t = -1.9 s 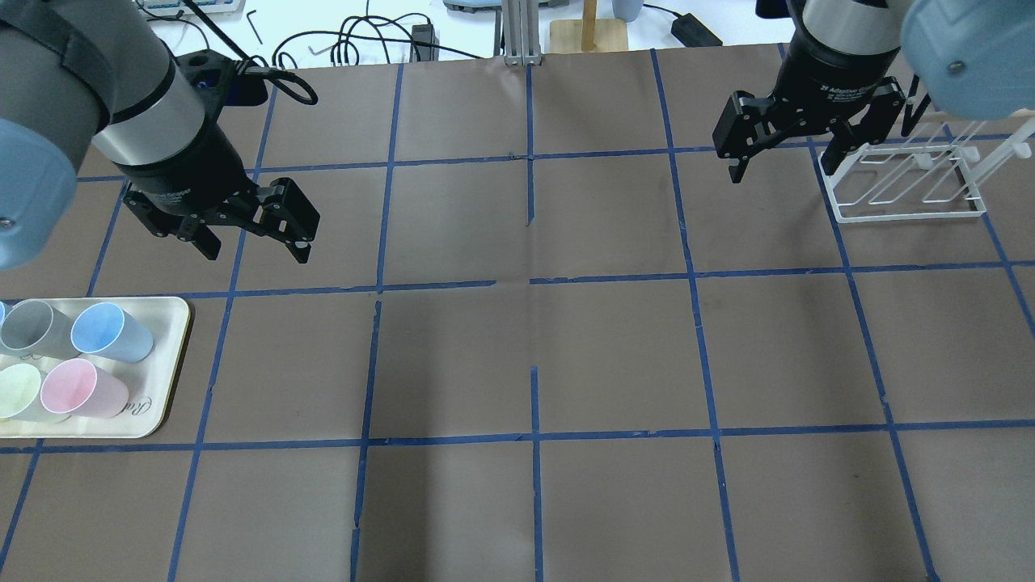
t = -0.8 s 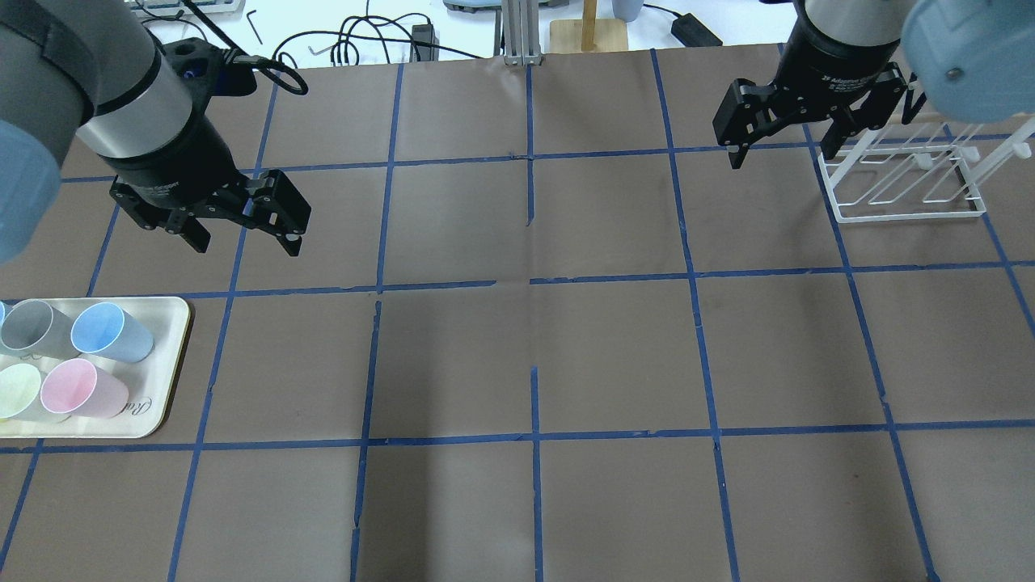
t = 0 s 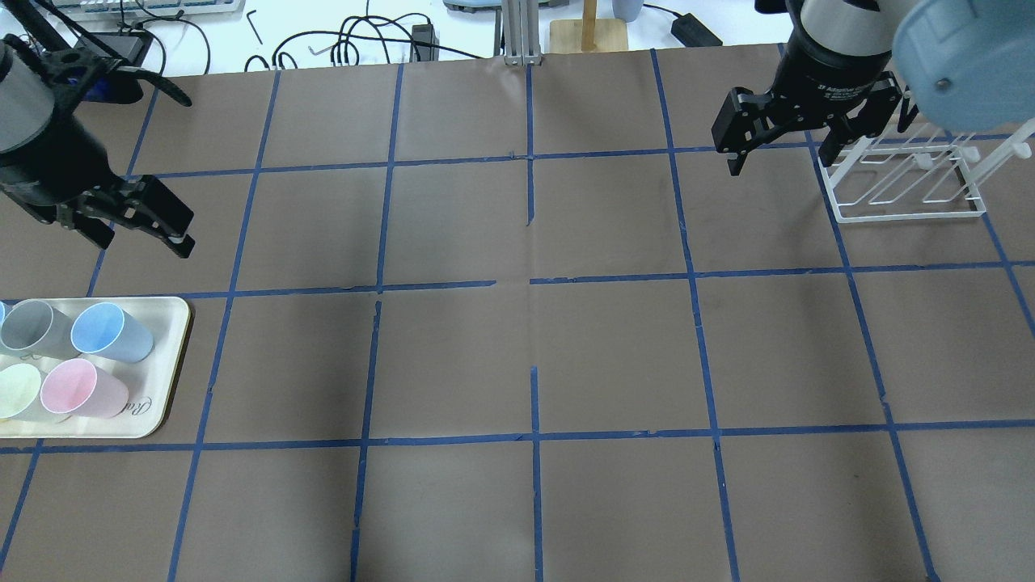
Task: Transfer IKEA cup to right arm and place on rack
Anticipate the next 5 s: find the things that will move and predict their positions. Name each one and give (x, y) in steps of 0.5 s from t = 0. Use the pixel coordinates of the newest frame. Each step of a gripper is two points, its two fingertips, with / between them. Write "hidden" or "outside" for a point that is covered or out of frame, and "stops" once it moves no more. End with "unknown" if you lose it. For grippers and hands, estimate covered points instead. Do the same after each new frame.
light blue cup: (112, 333) (112, 333) (112, 333) (112, 333) (112, 333) (112, 333) (115, 326) (119, 317) (171, 275) (236, 224) (322, 192)
robot's left gripper: (112, 242)/(187, 250) (32, 255)/(88, 278) (20, 270)/(62, 305) (33, 273)/(67, 311) (59, 285)/(87, 322) (74, 292)/(100, 326) (92, 304)/(106, 323) (103, 306)/(104, 307) (121, 267)/(122, 267) (210, 228)/(211, 227) (307, 211)/(307, 210)
robot's right gripper: (737, 167)/(820, 159) (733, 175)/(816, 167) (733, 176)/(815, 169) (733, 176)/(815, 169) (732, 179)/(814, 172) (732, 179)/(814, 172) (732, 180)/(813, 173) (731, 181)/(813, 173) (732, 182)/(813, 175) (730, 185)/(810, 178) (707, 180)/(782, 171)

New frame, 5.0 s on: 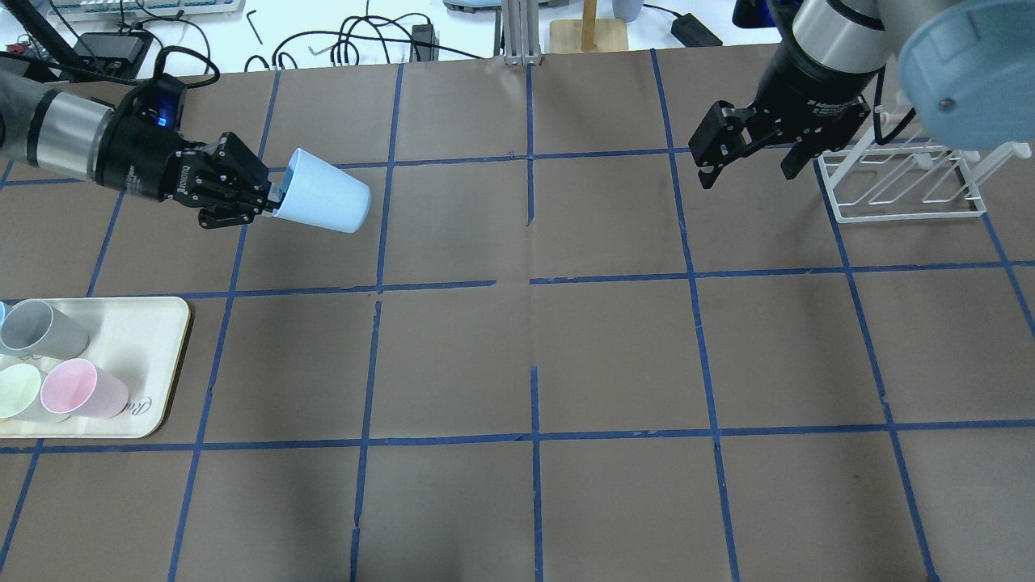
light blue cup: (322, 192) (421, 176) (486, 186) (504, 186) (509, 186) (514, 188) (519, 189) stops
robot's left gripper: (307, 211)/(307, 210) (411, 205)/(411, 203) (482, 217)/(482, 215) (492, 221)/(492, 219) (498, 224)/(498, 221) (499, 221)/(499, 218) (508, 229)/(508, 226) stops
robot's right gripper: (707, 180)/(782, 171) (666, 175)/(728, 156) (614, 160)/(659, 130) (608, 139)/(628, 87) (571, 142)/(584, 82) (565, 184)/(579, 131) (560, 178)/(575, 123) (546, 181)/(564, 134) (530, 189)/(549, 146) (526, 211)/(546, 169) (524, 215)/(544, 175)

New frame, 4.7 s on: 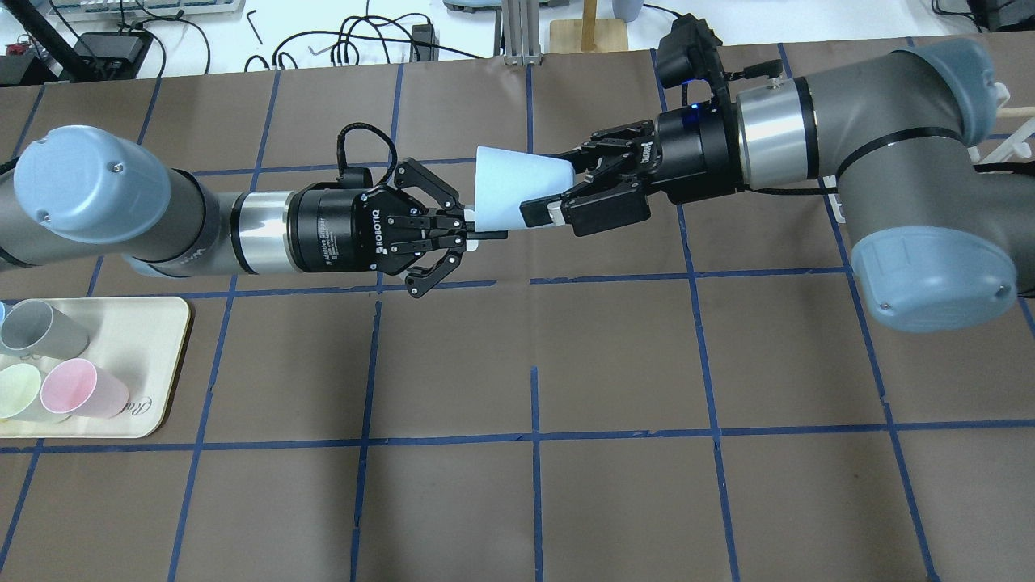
light blue cup: (522, 191) (522, 188) (521, 185) (529, 182) (612, 188) (757, 203) (885, 204) (927, 187) (949, 171) (952, 156) (943, 157)
robot's left gripper: (510, 228)/(510, 226) (510, 228)/(510, 225) (508, 225)/(507, 222) (491, 237)/(487, 168) (415, 227)/(416, 128) (327, 276)/(367, 199) (242, 280)/(318, 247) (247, 270)/(332, 249) (240, 268)/(327, 254) (248, 250)/(329, 247) (241, 240)/(320, 244)
robot's right gripper: (525, 213)/(545, 171) (522, 215)/(539, 180) (521, 212)/(539, 179) (526, 208)/(543, 176) (598, 205)/(622, 170) (755, 226)/(783, 190) (902, 214)/(927, 176) (943, 194)/(967, 156) (954, 176)/(979, 137) (954, 162)/(979, 123) (944, 163)/(968, 125)

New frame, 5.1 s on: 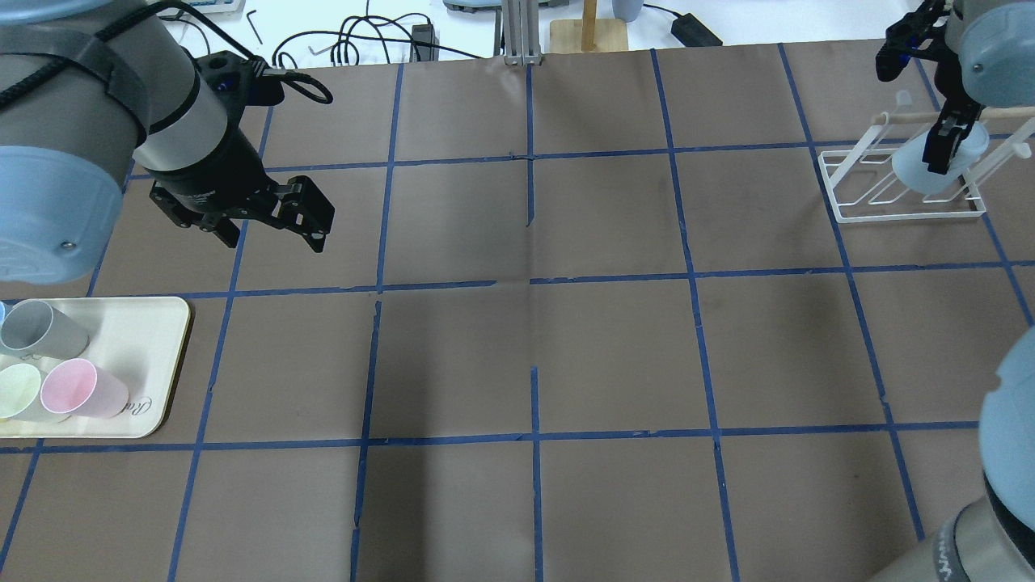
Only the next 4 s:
light blue cup: (940, 158) (919, 179) (913, 180) stops
robot's right gripper: (941, 164)/(965, 127) (928, 166)/(953, 129) (921, 148)/(954, 98) (828, 119)/(879, 71) (684, 142)/(760, 119) (713, 152)/(796, 143) (726, 149)/(811, 151) (727, 129)/(812, 131) (743, 136)/(830, 135)

